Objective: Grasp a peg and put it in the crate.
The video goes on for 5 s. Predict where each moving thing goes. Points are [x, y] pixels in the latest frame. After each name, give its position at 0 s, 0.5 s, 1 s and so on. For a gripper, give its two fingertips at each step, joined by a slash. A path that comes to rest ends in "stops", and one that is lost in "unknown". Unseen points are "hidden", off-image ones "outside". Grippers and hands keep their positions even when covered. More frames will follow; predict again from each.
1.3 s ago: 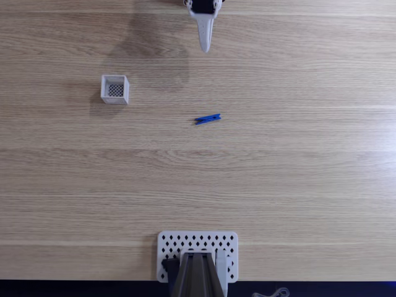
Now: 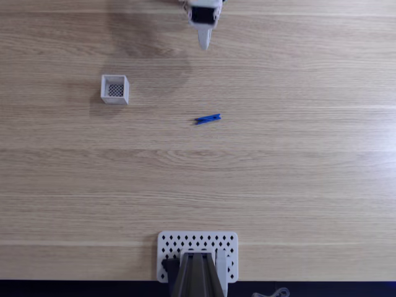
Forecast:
blue clothes peg: [208, 119] [208, 119] [208, 119] [208, 119] [208, 119] [207, 119] [206, 116] [193, 105] [147, 83] [112, 68] [110, 74]
gripper: [208, 48]/[208, 48] [206, 64]/[206, 64] [207, 90]/[207, 92] [220, 100]/[223, 115] [221, 106]/[224, 121] [214, 110]/[216, 124] [214, 109]/[215, 112] [209, 97]/[210, 100] [154, 80]/[157, 81] [120, 70]/[123, 71] [122, 76]/[124, 77]

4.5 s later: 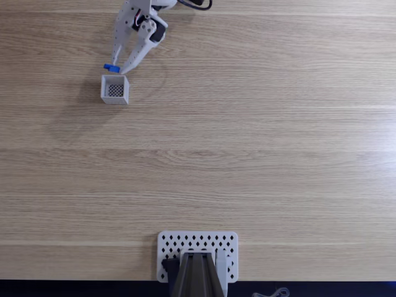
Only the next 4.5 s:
blue clothes peg: [112, 68] [110, 74] [108, 80] [107, 82] [108, 85] [113, 90] stops
gripper: [120, 70]/[123, 71] [122, 76]/[124, 77] [114, 80]/[117, 82] [114, 81]/[117, 82] [113, 81]/[120, 86] [113, 80]/[115, 82] [112, 79]/[112, 79] [148, 84]/[148, 84] [208, 57]/[208, 57] [211, 48]/[211, 48]

